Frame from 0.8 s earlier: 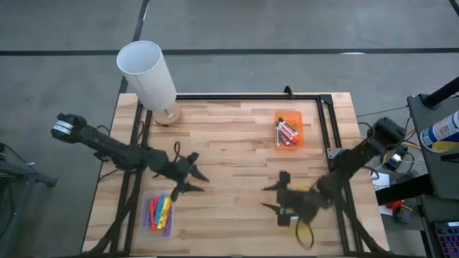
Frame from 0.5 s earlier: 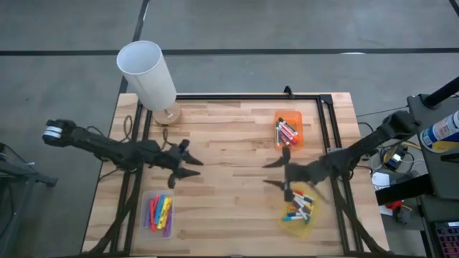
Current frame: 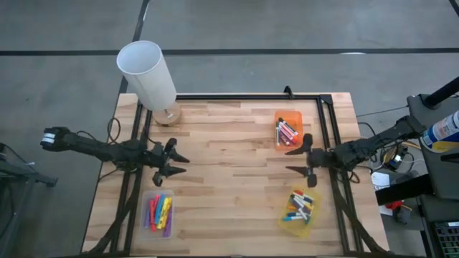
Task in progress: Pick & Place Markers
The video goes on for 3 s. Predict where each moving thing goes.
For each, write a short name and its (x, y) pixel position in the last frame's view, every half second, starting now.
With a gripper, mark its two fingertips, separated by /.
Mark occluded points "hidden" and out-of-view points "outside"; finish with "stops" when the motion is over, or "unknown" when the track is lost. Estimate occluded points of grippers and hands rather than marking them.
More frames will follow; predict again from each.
robot's right gripper: (285, 167)/(284, 155) (296, 160)/(296, 148) stops

